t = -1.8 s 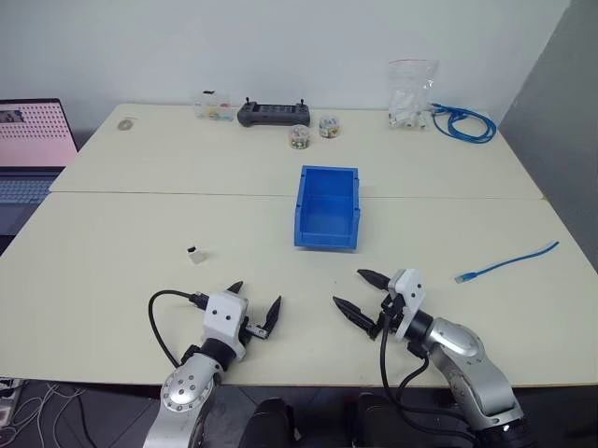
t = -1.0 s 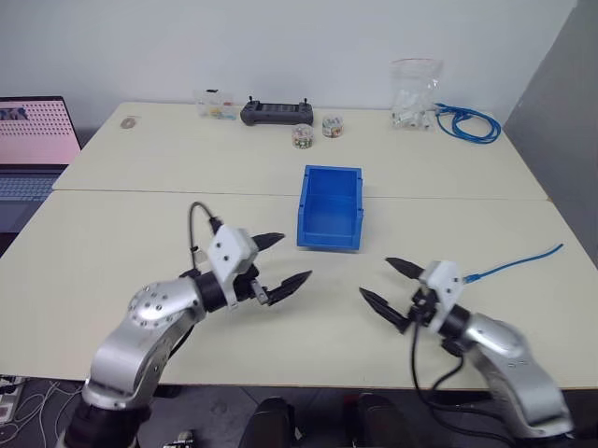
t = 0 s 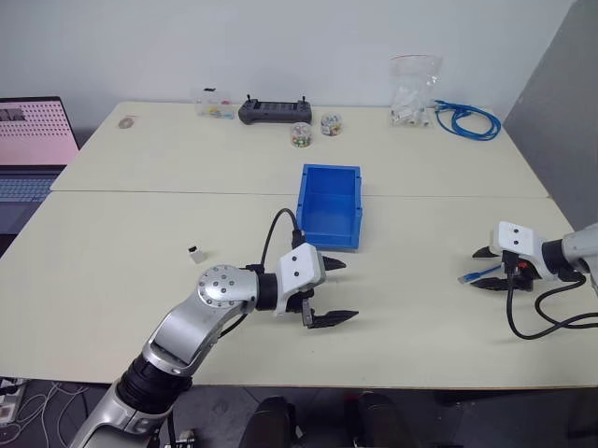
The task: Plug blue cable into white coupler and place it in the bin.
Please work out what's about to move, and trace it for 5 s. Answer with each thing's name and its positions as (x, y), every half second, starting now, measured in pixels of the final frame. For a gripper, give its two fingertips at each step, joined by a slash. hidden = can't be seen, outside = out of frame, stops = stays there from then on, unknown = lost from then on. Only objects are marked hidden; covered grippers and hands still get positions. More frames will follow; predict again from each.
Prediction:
short blue ethernet cable: (508, 262) (506, 273) (397, 289) (353, 296) (336, 300) (336, 300) (335, 301) (355, 276) (390, 234) (410, 216) (414, 218)
left gripper: (347, 266)/(359, 313) (342, 265)/(355, 311) (283, 290)/(295, 335) (263, 296)/(275, 340) (264, 299)/(276, 342) (280, 303)/(286, 331) (283, 310)/(286, 323) (297, 299)/(300, 306) (322, 275)/(327, 281) (332, 267)/(337, 273) (330, 271)/(335, 278)
right gripper: (472, 257)/(469, 284) (459, 273)/(458, 284) (350, 293)/(349, 302) (315, 291)/(315, 316) (323, 291)/(323, 334) (346, 289)/(339, 331) (356, 286)/(346, 327) (354, 274)/(344, 309) (351, 256)/(341, 282) (343, 252)/(335, 268) (337, 256)/(335, 264)

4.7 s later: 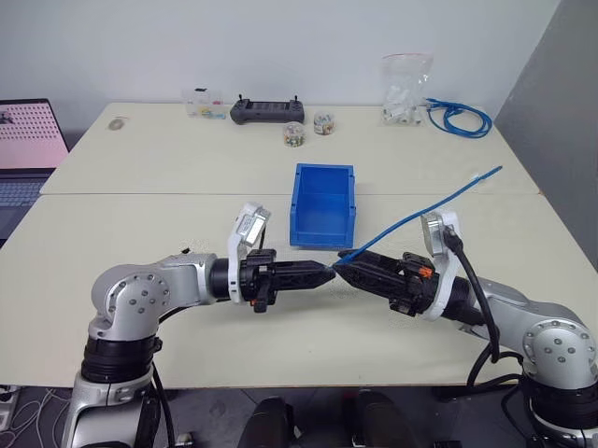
short blue ethernet cable: (414, 216) (413, 219) (409, 219) (418, 211) (411, 207) (410, 208) (412, 211) (416, 217) (417, 244) (376, 245) (367, 246)
small white coupler: (195, 255) (195, 255) (195, 255) hidden (195, 255) (195, 255) (202, 257) (214, 259) (304, 313) (307, 316) (307, 316)
left gripper: (331, 269)/(335, 274) (328, 271)/(333, 280) (320, 270)/(326, 286) (241, 265)/(273, 273) (178, 252)/(215, 254) (181, 250)/(217, 250) (194, 254)/(218, 255) (209, 259)/(224, 262) (304, 307)/(309, 326) stops
right gripper: (337, 254)/(333, 266) (337, 258)/(335, 264) (333, 262)/(331, 268) (346, 251)/(344, 257) (340, 249)/(338, 255) (339, 250)/(337, 256) (341, 253)/(339, 259) (345, 258)/(343, 263) (346, 287)/(343, 295) (315, 296)/(313, 304) (311, 297)/(309, 305)

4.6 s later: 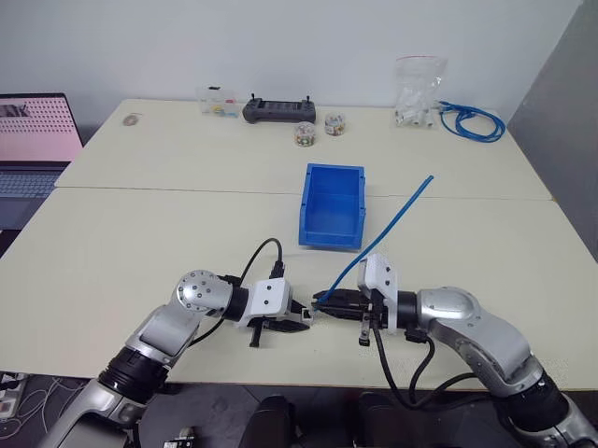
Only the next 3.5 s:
short blue ethernet cable: (372, 245) (366, 246) (361, 247) (353, 249) (337, 252) (327, 251) (347, 235) (420, 149)
small white coupler: (307, 316) (307, 316) (306, 316) (305, 316) (305, 317) (305, 318) (309, 306) (321, 230)
left gripper: (307, 310)/(310, 328) (307, 310)/(310, 328) (306, 310)/(309, 328) (305, 310)/(308, 328) (305, 311)/(307, 329) (305, 311)/(308, 329) (300, 298)/(307, 319) (268, 219)/(293, 255)
right gripper: (313, 296)/(311, 304) (311, 297)/(309, 306) (308, 298)/(306, 307) (306, 299)/(304, 309) (301, 303)/(302, 313) (301, 306)/(301, 316) (308, 292)/(308, 300) (334, 209)/(332, 216)

